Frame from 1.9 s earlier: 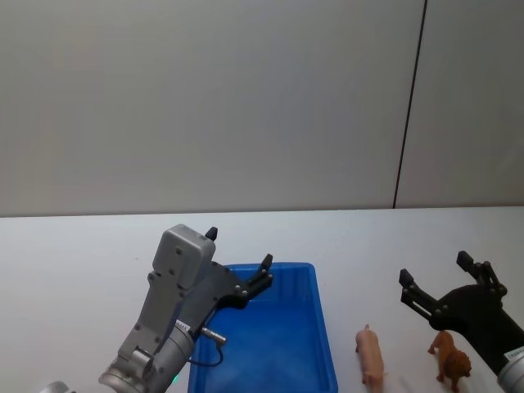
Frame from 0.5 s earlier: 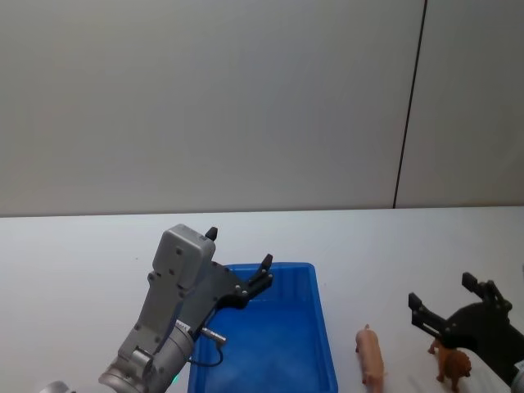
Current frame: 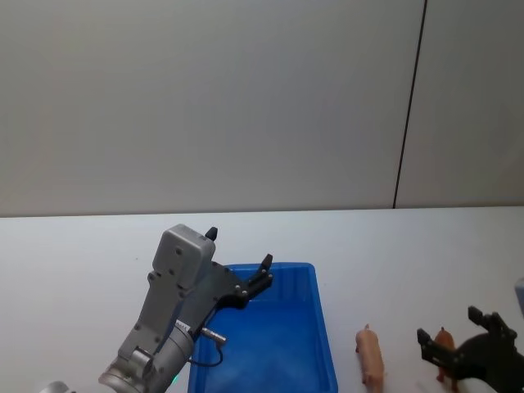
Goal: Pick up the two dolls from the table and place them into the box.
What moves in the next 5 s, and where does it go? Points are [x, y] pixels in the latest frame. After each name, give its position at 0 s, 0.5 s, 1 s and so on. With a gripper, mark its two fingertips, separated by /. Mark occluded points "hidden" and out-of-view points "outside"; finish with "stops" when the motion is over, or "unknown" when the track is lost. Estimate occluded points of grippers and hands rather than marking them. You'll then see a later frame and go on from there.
brown toy lion: [450, 359] [450, 359] [450, 359] [448, 329] [408, 282] [356, 316] [304, 350] [262, 377] stops
robot's right gripper: [421, 336]/[469, 314] [429, 365]/[474, 345] [438, 370]/[464, 359] [438, 343]/[458, 334] [399, 298]/[419, 286] [340, 301]/[357, 287] [299, 312]/[316, 295] [284, 325]/[318, 291] [322, 326]/[361, 292] [355, 350]/[395, 318] [360, 379]/[400, 350]

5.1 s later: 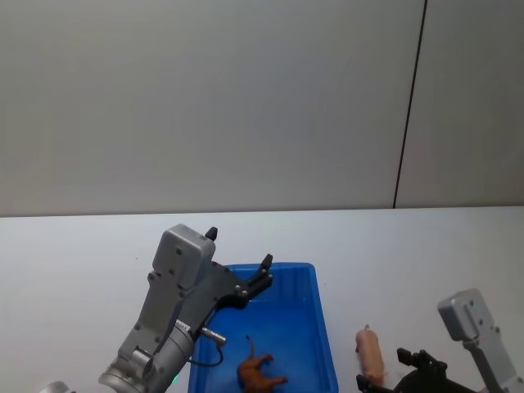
pink toy pig: [370, 359] [369, 358] [359, 323] [349, 289] [313, 297] [275, 338] [268, 340] stops
robot's left gripper: [212, 228]/[265, 254] [212, 228]/[265, 254] [212, 228]/[265, 254] [212, 228]/[265, 254] [212, 228]/[265, 254] [212, 228]/[265, 254] [212, 228]/[265, 254] [208, 231]/[261, 256] [160, 263]/[216, 281] [104, 326]/[162, 337] [95, 361]/[151, 375]
robot's right gripper: [360, 382]/[399, 355] [363, 386]/[384, 372] [373, 362]/[384, 355] [366, 314]/[378, 307] [330, 299]/[342, 290] [292, 315]/[321, 292] [318, 322]/[358, 289] [348, 329]/[388, 295] [357, 331]/[397, 297] stops

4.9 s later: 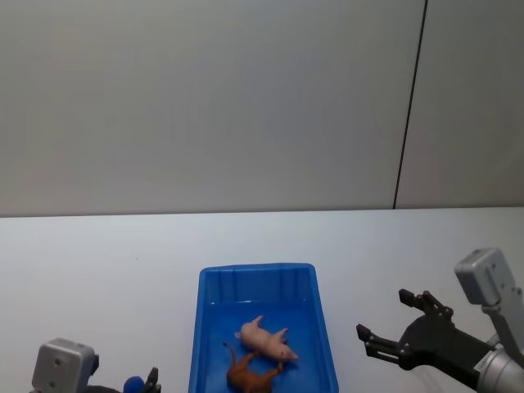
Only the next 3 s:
blue toy figure: [136, 391] [136, 391] [149, 364] [162, 337] [175, 310] [208, 328] [240, 346]
robot's left gripper: [94, 357]/[151, 369] [101, 374]/[154, 390] [110, 384]/outside [119, 360]/[146, 370] [169, 299]/[190, 310] [229, 259]/[270, 286] [250, 242]/[298, 274]

